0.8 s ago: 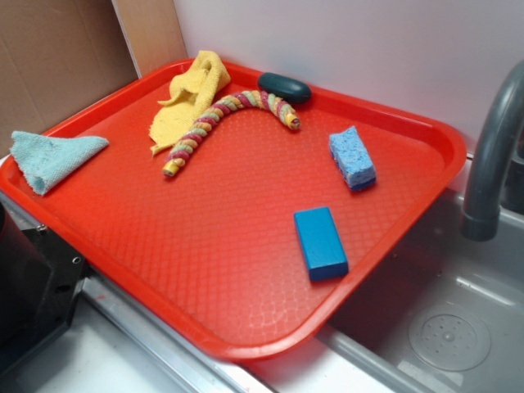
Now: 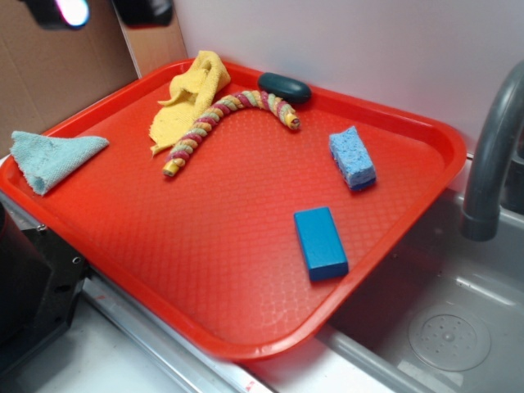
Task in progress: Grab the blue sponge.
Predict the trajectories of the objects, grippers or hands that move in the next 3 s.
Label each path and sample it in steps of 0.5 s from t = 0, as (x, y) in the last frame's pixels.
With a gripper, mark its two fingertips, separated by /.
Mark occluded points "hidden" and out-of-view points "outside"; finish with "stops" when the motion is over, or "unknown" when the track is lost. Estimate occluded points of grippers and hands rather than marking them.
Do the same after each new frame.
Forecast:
light blue sponge: (352, 159) (352, 159) (352, 159) (352, 159) (338, 165) (315, 161) (254, 88)
robot's right gripper: (88, 30)/(153, 26) (111, 33)/(182, 23) (184, 67)/(253, 60) (269, 123)/(335, 121) (314, 157)/(380, 164) (305, 182)/(344, 190) (262, 87)/(298, 96)

